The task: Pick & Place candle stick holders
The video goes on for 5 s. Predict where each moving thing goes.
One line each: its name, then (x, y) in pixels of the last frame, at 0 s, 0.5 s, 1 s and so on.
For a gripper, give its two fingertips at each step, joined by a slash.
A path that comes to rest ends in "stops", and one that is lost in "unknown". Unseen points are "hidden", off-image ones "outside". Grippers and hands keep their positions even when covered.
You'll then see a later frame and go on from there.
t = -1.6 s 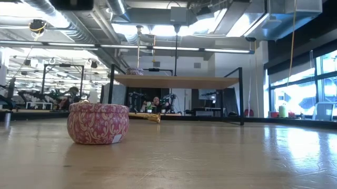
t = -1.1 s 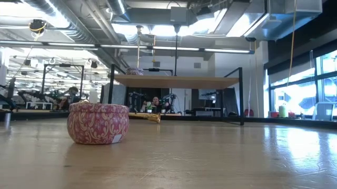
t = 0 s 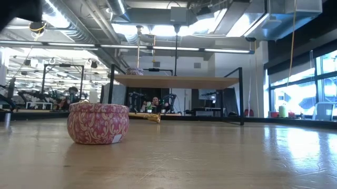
pink patterned candle tin: (98, 123) (98, 123) (98, 123) (98, 123) (98, 124) (98, 124) (100, 123) (104, 115) (178, 44) (176, 50) (181, 45)
robot's left gripper: outside (42, 77)/(31, 50) (84, 85)/(97, 69) (94, 93)/(103, 81) (97, 94)/(108, 77) (85, 129)/(90, 125) (95, 132)/(101, 130) (100, 124)/(106, 119) (170, 55)/(185, 45) (170, 56)/(188, 49) (178, 53)/(190, 41)

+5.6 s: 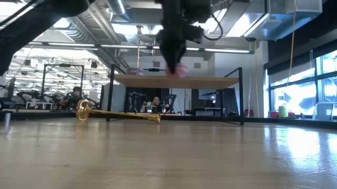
pink patterned candle tin: (176, 71) (180, 62) (180, 64) (179, 66) (177, 68) (176, 70) stops
robot's left gripper: (177, 75)/(173, 74) (181, 67)/(182, 66) (179, 69)/(181, 67) (179, 69)/(180, 69) (176, 74)/(176, 73) (175, 74)/(175, 74) (175, 73)/(175, 74) stops

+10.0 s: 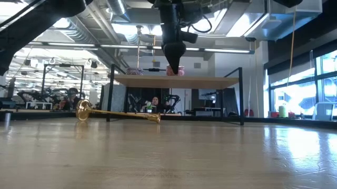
robot's left gripper: (174, 69)/(176, 73) (174, 70)/(176, 73) (175, 70)/(176, 74) (174, 70)/(176, 74) (173, 70)/(175, 74) (168, 69)/(169, 75) (165, 66)/(167, 71) (164, 53)/(169, 52) (160, 46)/(167, 37) (155, 27)/(167, 5) (140, 4)/outside

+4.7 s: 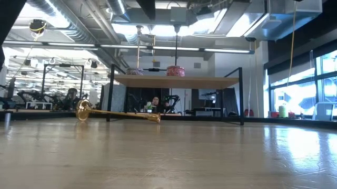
robot's left gripper: (150, 18)/outside outside outside outside (49, 42)/(18, 38) (53, 83)/(31, 83) (67, 105)/(76, 111) (107, 98)/(119, 98) (118, 99)/(118, 107) (134, 106)/(129, 120) (130, 108)/(126, 119)
robot's right gripper: outside outside outside outside outside outside (203, 2)/(206, 10) (201, 3)/(204, 11) (202, 4)/(204, 12) (203, 3)/(205, 10) outside/(208, 5)

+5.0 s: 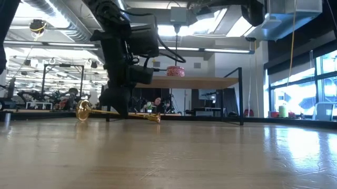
gold candlestick holder: (118, 113) (118, 113) (118, 113) (117, 113) (115, 113) (112, 112) (117, 96) (120, 43) (162, 1) hidden hidden
robot's left gripper: (130, 108)/(126, 119) (130, 110)/(125, 120) (128, 114)/(123, 122) (128, 114)/(120, 122) (135, 115)/(127, 124) (127, 117)/(124, 120) (136, 97)/(136, 97) (142, 34)/(143, 33) outside outside outside
robot's right gripper: outside/(208, 5) outside/(205, 1) outside outside outside/(197, 1) outside/(192, 2) outside outside outside outside outside

